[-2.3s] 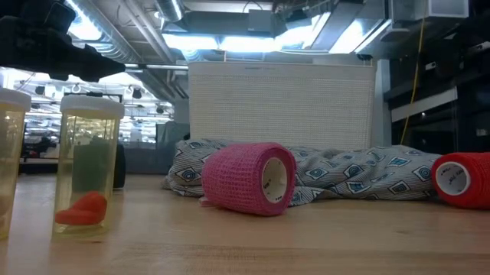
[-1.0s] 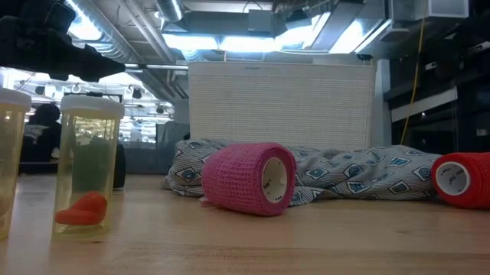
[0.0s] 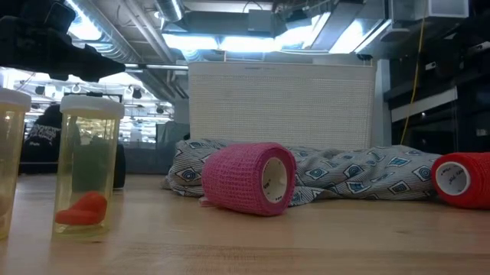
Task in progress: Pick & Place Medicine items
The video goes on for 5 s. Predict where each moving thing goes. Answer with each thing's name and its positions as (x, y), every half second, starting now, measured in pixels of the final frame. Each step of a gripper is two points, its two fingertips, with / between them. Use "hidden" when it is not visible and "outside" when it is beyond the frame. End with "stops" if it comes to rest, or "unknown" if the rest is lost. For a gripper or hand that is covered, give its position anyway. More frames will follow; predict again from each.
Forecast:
black robot gripper: (124, 67)/(115, 65) (124, 65)/(116, 63) (122, 56)/(121, 62) (120, 46)/(126, 60) (113, 40)/(124, 57) (103, 39)/(119, 57) (95, 24)/(116, 48) outside outside (44, 69)/(51, 63) (15, 86)/(23, 80)

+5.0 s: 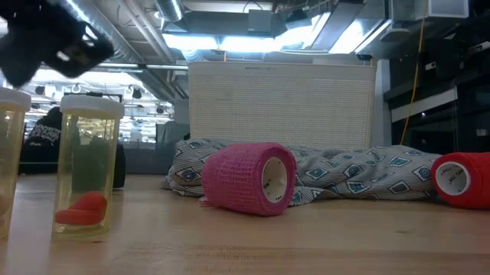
black robot gripper: (15, 86)/(23, 80) (8, 84)/(11, 78) (0, 82)/(0, 75) (0, 81)/(0, 75) (0, 80)/(0, 75) (0, 104)/(1, 96) (0, 105)/(3, 97) (0, 103)/(0, 95) outside outside outside

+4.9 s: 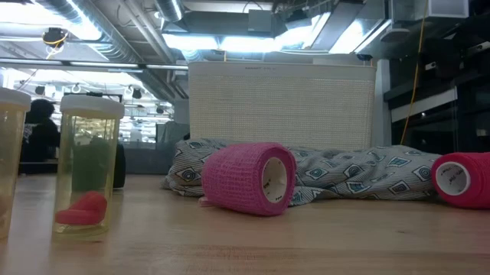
black robot gripper: outside outside outside outside outside outside outside outside (28, 53)/(76, 95) (0, 59)/(55, 99) (0, 61)/(51, 97)

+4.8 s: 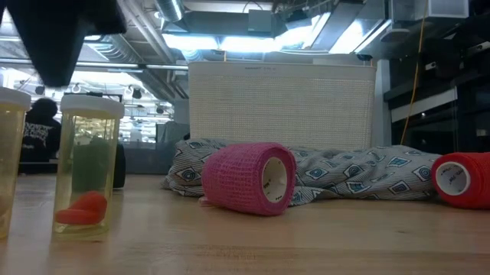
amber pill bottle with white cap: (9, 160) (9, 160) (9, 160) (10, 158) (11, 147) (12, 102) (13, 75) hidden hidden hidden hidden
black robot gripper: (0, 42)/(56, 86) (0, 89)/(43, 114) (0, 126)/(35, 137) (0, 128)/(36, 137) (0, 121)/(31, 129) (0, 72)/(33, 88) (0, 42)/(34, 63) outside outside outside outside

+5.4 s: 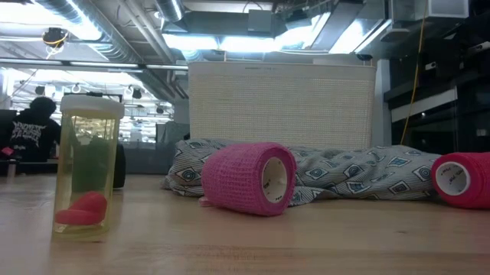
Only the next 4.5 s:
black robot gripper: outside outside outside (103, 55)/(109, 58) (132, 73)/(144, 83) (113, 60)/(140, 83) (93, 47)/(135, 84) (80, 66)/(130, 100) (70, 105)/(126, 125) (60, 145)/(121, 151)

